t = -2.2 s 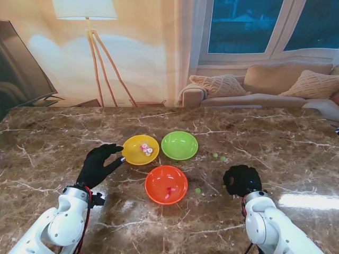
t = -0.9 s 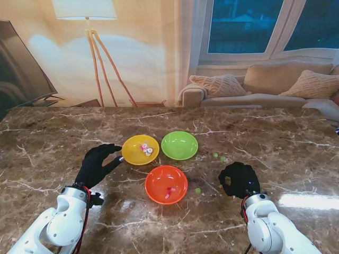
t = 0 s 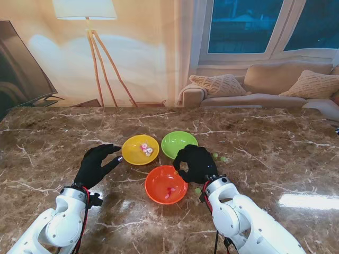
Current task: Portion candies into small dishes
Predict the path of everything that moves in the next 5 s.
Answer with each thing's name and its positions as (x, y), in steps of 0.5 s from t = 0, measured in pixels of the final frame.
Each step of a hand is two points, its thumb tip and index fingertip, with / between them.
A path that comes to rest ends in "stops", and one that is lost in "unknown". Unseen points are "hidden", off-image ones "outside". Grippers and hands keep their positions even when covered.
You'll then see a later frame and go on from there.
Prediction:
red and yellow capsule candy: (176, 172) (165, 183) (160, 188) stops
right black-gloved robot hand: (179, 173)/(176, 169) (174, 177)/(171, 172) (183, 171)/(181, 163) (201, 162)/(200, 150) (206, 178)/(204, 162) (203, 191)/(200, 176) (201, 193)/(198, 183) (199, 194)/(197, 185) (199, 194)/(197, 188) stops

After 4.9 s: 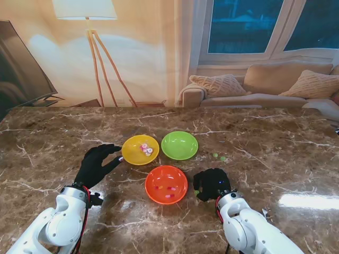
round green candy: (197, 193) (197, 193) (197, 193) (199, 193) (198, 193) (197, 191) (196, 190) (196, 189) (197, 189) (202, 189) (201, 174)
right black-gloved robot hand: (198, 195)/(196, 189) (197, 196)/(196, 190) (197, 196)/(197, 190) (199, 193)/(198, 188) (198, 194)/(197, 189) (197, 194)/(195, 189) (197, 193)/(194, 188) (197, 192)/(195, 187) (198, 192)/(196, 186) (202, 192)/(201, 186) (201, 178)/(200, 172)

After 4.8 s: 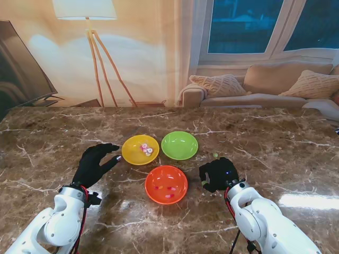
round green candy: (204, 183) (195, 160) (188, 143) (185, 143) (186, 150) stops
right black-gloved robot hand: (204, 186)/(203, 180) (195, 163)/(194, 157) (187, 146)/(187, 140) (185, 144)/(183, 138) (190, 144)/(187, 137) (205, 147)/(202, 136) (214, 156)/(213, 142) (216, 158)/(216, 145) (215, 158)/(215, 149) stops

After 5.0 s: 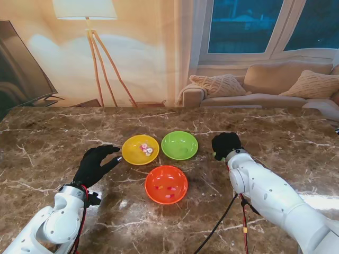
round green candy: (215, 154) (214, 154) (214, 154) (214, 153) (216, 153) (216, 154) (214, 152) (200, 142) (188, 138) (183, 141) (184, 145)
right black-gloved robot hand: (216, 157)/(214, 151) (215, 157)/(214, 151) (215, 156)/(213, 151) (215, 156)/(213, 151) (216, 156)/(215, 151) (217, 156)/(216, 151) (214, 155)/(213, 149) (200, 145)/(200, 139) (188, 141)/(188, 135) (189, 144)/(187, 136) (205, 148)/(201, 136)

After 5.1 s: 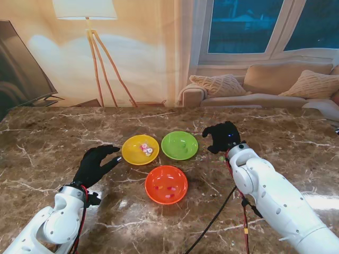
right black-gloved robot hand: (208, 148)/(204, 136) (218, 157)/(214, 143) (220, 162)/(218, 147) (220, 163)/(219, 149) (222, 165)/(219, 153) (222, 162)/(220, 155) (223, 162)/(222, 156) (223, 162)/(221, 157) stops

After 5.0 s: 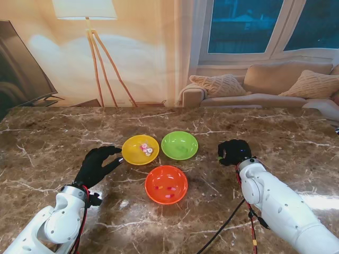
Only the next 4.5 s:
round green candy: (220, 158) (215, 151) (194, 140) (185, 140) (180, 146) (177, 149) stops
left black-gloved robot hand: (122, 159)/(121, 150) (122, 159)/(121, 150) (122, 159)/(121, 150) (122, 159)/(121, 150) (122, 159)/(121, 150) (123, 159)/(122, 150) (128, 160)/(127, 149) (132, 159)/(131, 148) (135, 159)/(134, 147) (137, 158)/(136, 146)
right black-gloved robot hand: (220, 161)/(220, 156) (215, 153)/(215, 148) (194, 142)/(194, 137) (185, 142)/(185, 137) (187, 141)/(187, 133) (193, 145)/(194, 132) (198, 155)/(200, 139) (199, 160)/(201, 143) stops

